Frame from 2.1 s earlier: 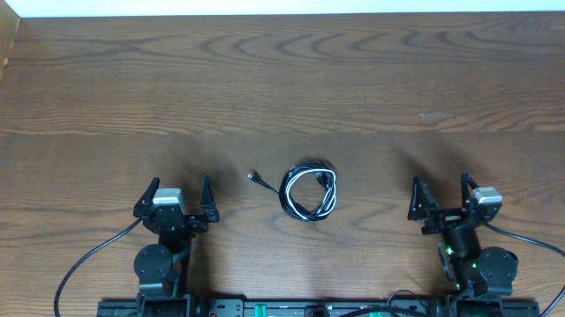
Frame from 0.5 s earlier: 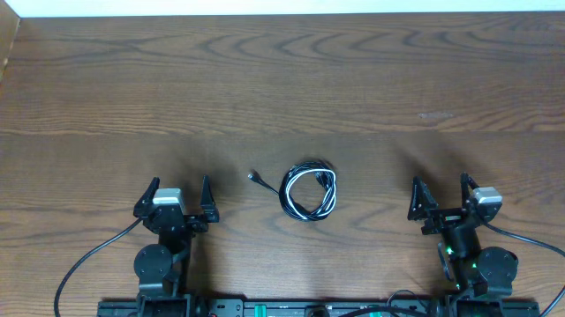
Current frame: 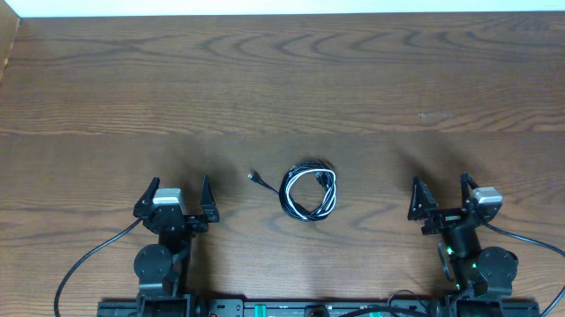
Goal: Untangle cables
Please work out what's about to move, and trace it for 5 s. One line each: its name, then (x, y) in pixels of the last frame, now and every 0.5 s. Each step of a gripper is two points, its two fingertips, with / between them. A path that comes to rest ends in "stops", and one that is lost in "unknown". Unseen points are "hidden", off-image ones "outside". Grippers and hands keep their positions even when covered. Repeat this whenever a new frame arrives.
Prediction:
robot's left gripper: (157, 183)/(204, 181) (162, 181)/(209, 182) (180, 169)/(227, 180) (201, 173)/(244, 192) (214, 220)/(252, 224) (219, 209)/(256, 222) (202, 176)/(240, 178) (191, 196)/(229, 193) (191, 197)/(229, 194) stops
robot's right gripper: (417, 178)/(460, 176) (417, 177)/(458, 173) (405, 178)/(442, 170) (378, 194)/(406, 195) (336, 246)/(369, 234) (299, 246)/(323, 208) (303, 240)/(327, 203) (320, 242)/(339, 205) (306, 236)/(320, 202) (309, 217)/(310, 216) (304, 209)/(304, 209)

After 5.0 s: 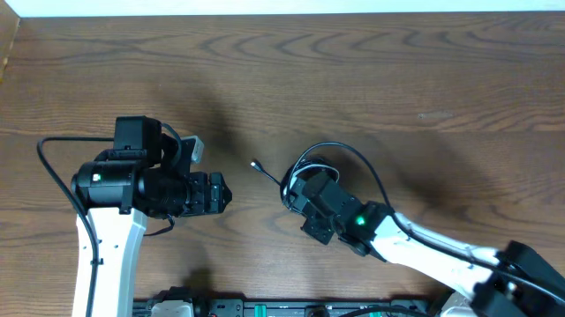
black cable: (306, 186) (316, 187) (315, 228) (315, 228) (310, 208) (338, 155) (361, 146) (362, 158) (362, 158) (360, 158) (352, 158)
white cable: (313, 188) (322, 188) (320, 231) (320, 231) (314, 210) (338, 157) (357, 149) (357, 160) (357, 160) (356, 161) (349, 162)
robot's left gripper: (191, 201)/(229, 197) (236, 193)/(263, 207) (263, 181)/(288, 213) (247, 154)/(286, 174) (245, 159)/(284, 177) (241, 171)/(281, 188) (241, 172)/(280, 189) (239, 178)/(279, 195) stops
robot's right gripper: (304, 209)/(304, 209) (309, 169)/(309, 169) (323, 180)/(328, 176) (330, 218)/(361, 200) (330, 205)/(330, 205) (347, 110)/(347, 110) (306, 182)/(341, 163) (351, 173)/(396, 178) (308, 227)/(341, 207) (307, 183)/(334, 163) (318, 179)/(322, 177)

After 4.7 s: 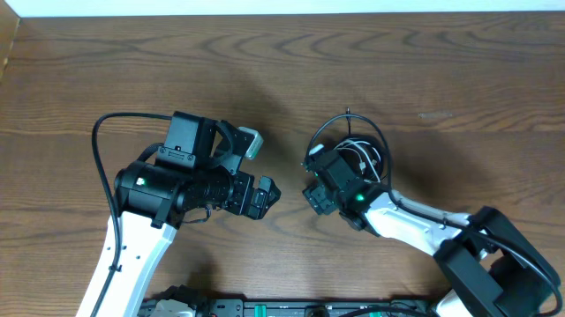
black cable: (359, 158) (348, 158) (309, 138) (319, 135) (321, 140) (328, 153) (329, 152) (327, 146) (372, 185) (374, 81) (337, 105)
white cable: (355, 161) (344, 163) (320, 126) (338, 126) (332, 129) (337, 145) (335, 151) (330, 154) (364, 192) (352, 85) (326, 104)
robot's left gripper: (239, 179)/(279, 195) (239, 179)/(279, 195) (239, 179)/(279, 196) (281, 168)/(306, 200) (306, 158)/(322, 200) (312, 149)/(331, 184) (312, 148)/(332, 180) (253, 131)/(294, 138) (211, 133)/(253, 125) (273, 153)/(304, 163) (247, 156)/(285, 168)
robot's right gripper: (310, 190)/(336, 172) (320, 178)/(320, 178) (306, 148)/(306, 148) (327, 157)/(327, 157) (316, 161)/(316, 161) (319, 171)/(319, 171) (331, 184)/(331, 184) (349, 194)/(349, 194) (379, 192)/(379, 192) (365, 87)/(369, 85) (323, 160)/(365, 140)

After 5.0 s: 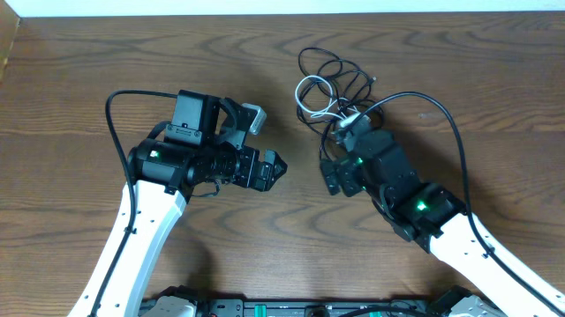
black cable: (337, 105) (335, 107) (335, 107) (335, 107) (335, 107) (334, 108) (333, 109) (333, 109) (333, 109) (330, 109) (323, 111)
white cable: (326, 104) (328, 107) (328, 107) (328, 107) (328, 107) (328, 109) (328, 110) (328, 110) (327, 110) (325, 110) (315, 111)
robot's left gripper: (247, 156)/(285, 168) (247, 159)/(284, 172) (247, 165)/(285, 177) (264, 172)/(300, 189) (265, 173)/(301, 190) (264, 174)/(301, 191) (264, 175)/(300, 191) (264, 168)/(300, 186) stops
robot's right gripper: (323, 160)/(365, 140) (371, 110)/(408, 114) (342, 77)/(371, 91) (335, 86)/(362, 103) (354, 96)/(373, 121) (369, 109)/(369, 109) (324, 76)/(324, 76) (320, 117)/(349, 127) (328, 135)/(365, 126) (347, 129)/(347, 129) (320, 125)/(320, 125)

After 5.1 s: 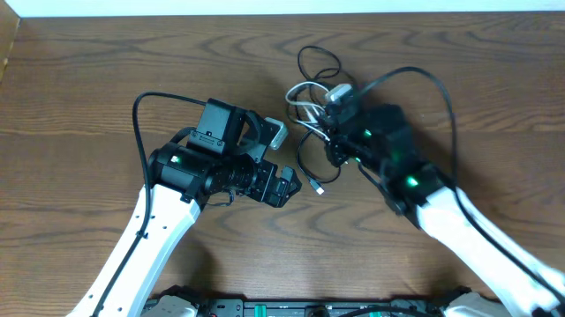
white cable: (313, 111) (313, 115) (313, 120) (322, 120) (325, 120) (326, 121) (326, 121) (325, 121) (324, 121) (321, 121) (318, 124)
robot's left gripper: (263, 169)/(300, 187) (263, 170)/(300, 187) (260, 165)/(297, 182) (256, 154)/(296, 172) (237, 149)/(279, 165) (230, 150)/(273, 166) (230, 153)/(273, 169) (229, 156)/(272, 171) stops
robot's right gripper: (319, 117)/(319, 117) (359, 134)/(359, 134) (360, 187)/(360, 187) (311, 160)/(353, 149) (303, 177)/(327, 152) (281, 144)/(307, 118) (288, 128)/(313, 106) (289, 135)/(310, 116) (292, 145)/(310, 128) (296, 135)/(299, 132) (307, 111)/(318, 102)

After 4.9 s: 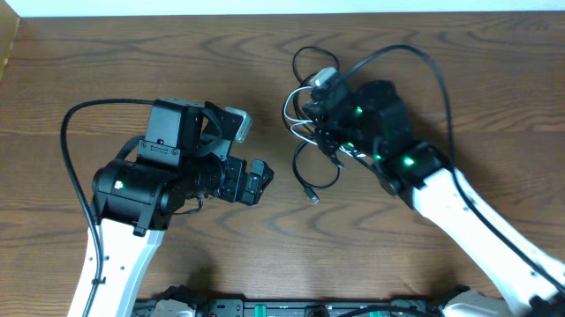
robot's left gripper: (228, 159)/(271, 175) (219, 155)/(264, 168) (208, 161)/(256, 171) (208, 166)/(255, 176) stops
robot's right gripper: (305, 109)/(306, 108) (309, 117)/(339, 95) (292, 107)/(321, 86) (304, 144)/(331, 118) (297, 148)/(320, 119) (293, 144)/(312, 119) (291, 145)/(309, 121) (294, 149)/(310, 127) (294, 147)/(308, 130) (299, 122)/(299, 122) (302, 107)/(302, 107)

